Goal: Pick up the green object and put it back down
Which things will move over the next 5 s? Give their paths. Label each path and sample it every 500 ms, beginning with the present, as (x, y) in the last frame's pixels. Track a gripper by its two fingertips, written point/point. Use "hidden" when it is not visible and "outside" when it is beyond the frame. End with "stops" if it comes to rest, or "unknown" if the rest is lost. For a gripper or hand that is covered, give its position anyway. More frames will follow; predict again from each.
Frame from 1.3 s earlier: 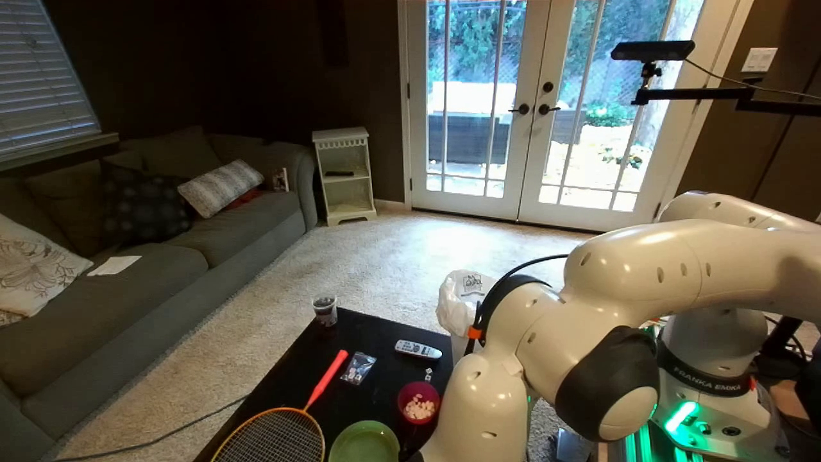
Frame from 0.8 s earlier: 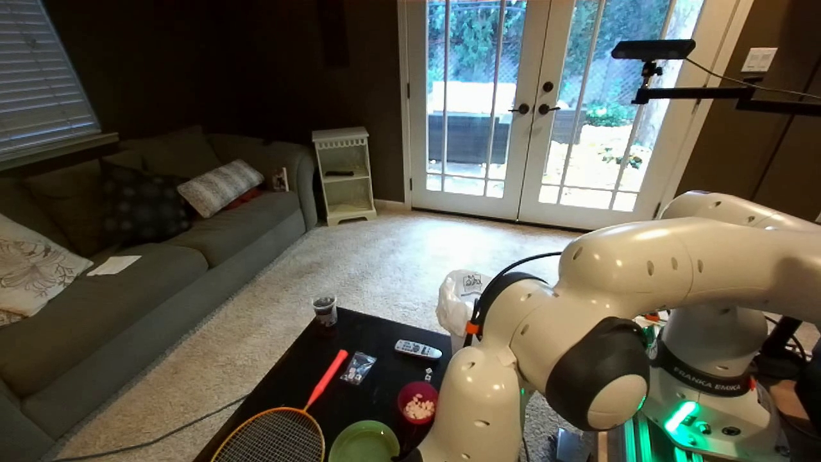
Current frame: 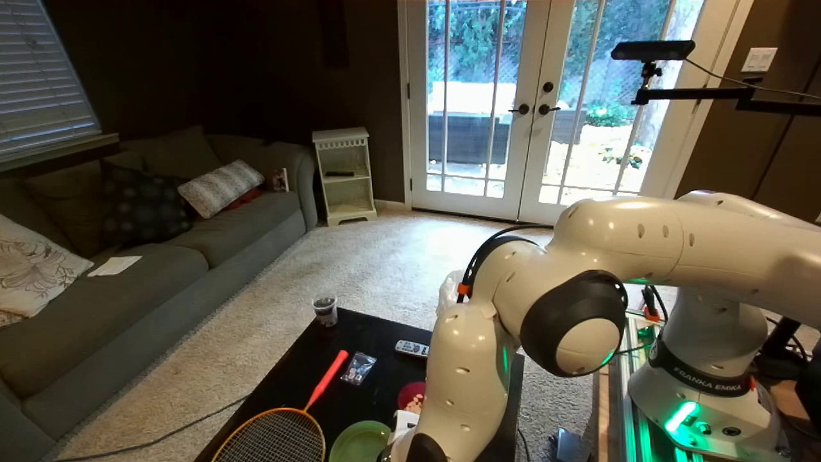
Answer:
gripper: outside (397, 457)/outside (399, 458)/outside (405, 448)/outside (404, 449)/outside (403, 459)/outside outside outside outside (402, 458)/outside (414, 447)/(408, 456)

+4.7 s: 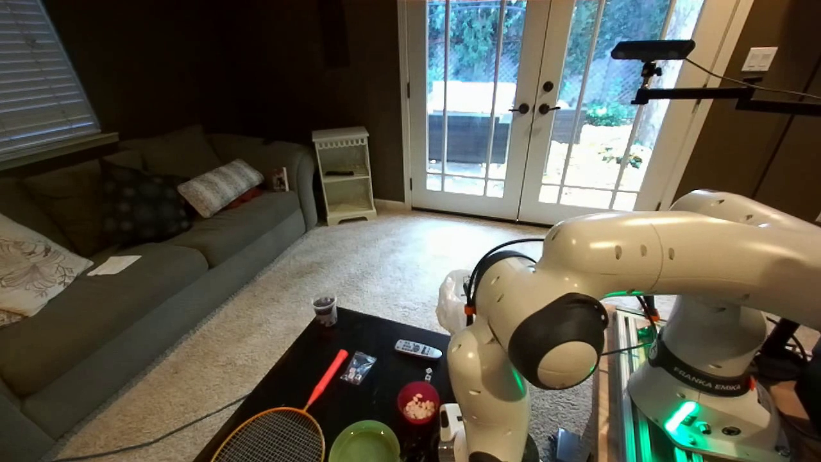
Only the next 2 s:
gripper: (404, 453)/(402, 457) (419, 445)/(410, 459) (426, 443)/outside (419, 430)/(393, 455) (425, 436)/outside

